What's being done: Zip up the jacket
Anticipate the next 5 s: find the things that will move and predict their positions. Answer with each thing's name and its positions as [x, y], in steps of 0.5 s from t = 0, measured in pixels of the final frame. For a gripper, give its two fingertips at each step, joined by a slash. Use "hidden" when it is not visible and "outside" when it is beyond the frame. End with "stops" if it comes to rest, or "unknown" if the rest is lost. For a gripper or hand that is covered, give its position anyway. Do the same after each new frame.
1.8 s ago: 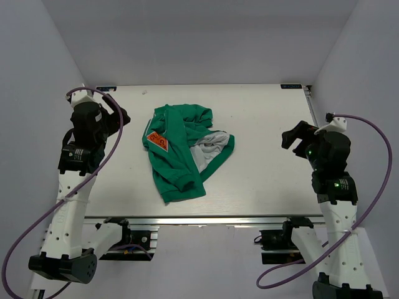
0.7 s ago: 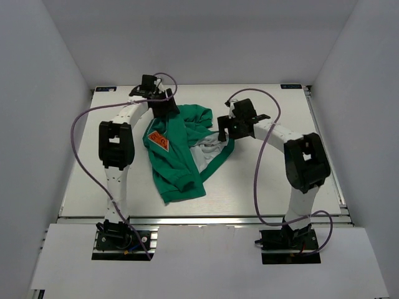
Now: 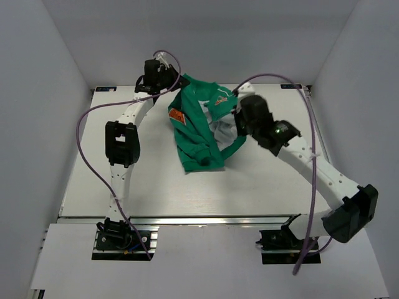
green jacket: [206, 124] [217, 126] [218, 126] [218, 126] [219, 130] [217, 134] [216, 138] [218, 137] [219, 135] [215, 134] [211, 134]
robot's left gripper: [188, 82]/[188, 82] [178, 89]/[188, 82] [174, 122]/[189, 117] [191, 144]/[191, 144] [179, 130]/[179, 130] [139, 141]/[150, 134] [157, 131]/[174, 124] [198, 154]/[214, 151] [199, 157]/[214, 154] [186, 153]/[202, 149] [180, 152]/[196, 148]
robot's right gripper: [237, 124]/[238, 124] [214, 165]/[231, 154] [227, 149]/[245, 145] [226, 160]/[242, 158] [238, 161]/[238, 161] [244, 169]/[255, 170] [231, 143]/[248, 142] [225, 144]/[225, 144] [254, 126]/[254, 127] [235, 143]/[249, 141] [210, 179]/[221, 170]

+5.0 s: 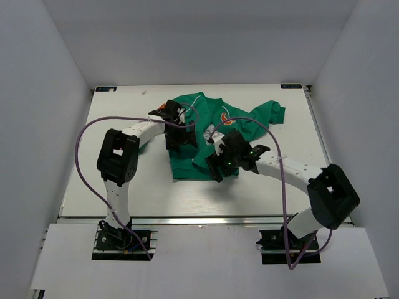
robot's left gripper: [180, 151]/[197, 147] [178, 152]/[195, 148] [178, 152]/[194, 147] [172, 148]/[189, 144] [162, 152]/[180, 147] stops
robot's right gripper: [211, 177]/[223, 168] [236, 171]/[236, 171] [260, 197]/[274, 204] [223, 169]/[242, 167] [209, 178]/[226, 172] [218, 186]/[236, 181] [217, 188]/[230, 183] [210, 179]/[225, 172] [218, 183]/[232, 179] [219, 182]/[230, 180] [221, 176]/[234, 174]

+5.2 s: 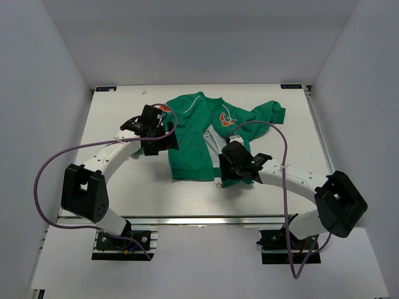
robot's left gripper: [159, 153]/[177, 148] [159, 154]/[177, 149] [159, 153]/[178, 148] [173, 161]/[191, 158] [189, 175]/[207, 175] [196, 174]/[214, 171] [197, 176]/[213, 174] [200, 175]/[209, 174] [204, 174]/[206, 174] [199, 180]/[203, 180] [196, 185]/[206, 187]
robot's right gripper: [223, 176]/[235, 173] [223, 181]/[234, 178] [225, 178]/[225, 178] [222, 178]/[222, 178] [234, 176]/[234, 176] [236, 179]/[236, 179] [239, 179]/[239, 179] [240, 179]/[240, 179] [241, 180]/[241, 180] [247, 180]/[247, 180] [246, 181]/[246, 181]

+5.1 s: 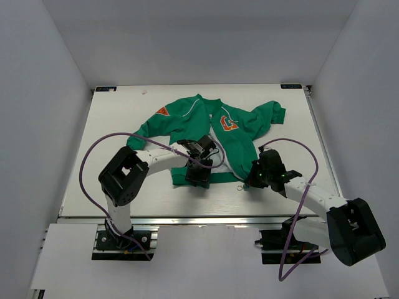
robot's left gripper: [196, 185]/[207, 187] [197, 185]/[207, 185] [202, 184]/[202, 184] [213, 168]/[213, 168] [212, 170]/[212, 170] [217, 167]/[217, 167] [217, 162]/[217, 162] stops
robot's right gripper: [246, 181]/[246, 181] [245, 182]/[245, 182] [245, 182]/[245, 182] [234, 172]/[234, 172] [229, 177]/[229, 177] [227, 167]/[227, 167] [227, 161]/[227, 161] [227, 160]/[227, 160] stops

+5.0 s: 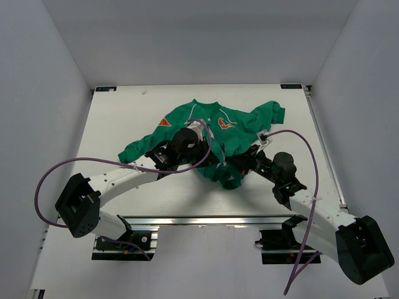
robot's left gripper: [218, 160]/[218, 160] [218, 160]/[218, 160] [218, 160]/[218, 160] [220, 164]/[220, 164] [220, 169]/[220, 169] [214, 170]/[224, 172] [212, 170]/[222, 170] [217, 167]/[223, 167] [218, 170]/[223, 170] stops
robot's right gripper: [226, 158]/[226, 158] [225, 157]/[225, 157] [226, 155]/[226, 155] [225, 155]/[225, 155] [223, 158]/[223, 158] [222, 162]/[222, 162] [222, 165]/[222, 165] [223, 163]/[223, 163] [223, 160]/[223, 160] stops

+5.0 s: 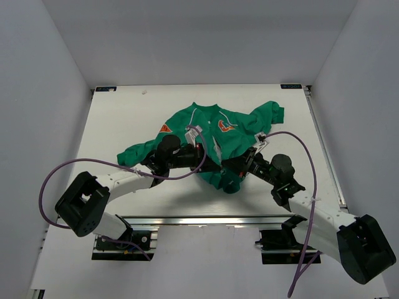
robot's left gripper: [221, 168]/[221, 168] [217, 165]/[217, 165] [218, 172]/[218, 172] [216, 173]/[216, 173] [213, 160]/[213, 160] [213, 161]/[213, 161] [213, 160]/[213, 160] [211, 163]/[211, 163] [212, 167]/[212, 167] stops
robot's right gripper: [222, 161]/[222, 161] [218, 155]/[218, 155] [217, 161]/[222, 160] [223, 170]/[236, 163] [219, 178]/[233, 162] [215, 174]/[229, 158] [215, 168]/[220, 162] [217, 165]/[217, 165] [215, 167]/[215, 167] [210, 173]/[215, 167] [214, 169]/[214, 169]

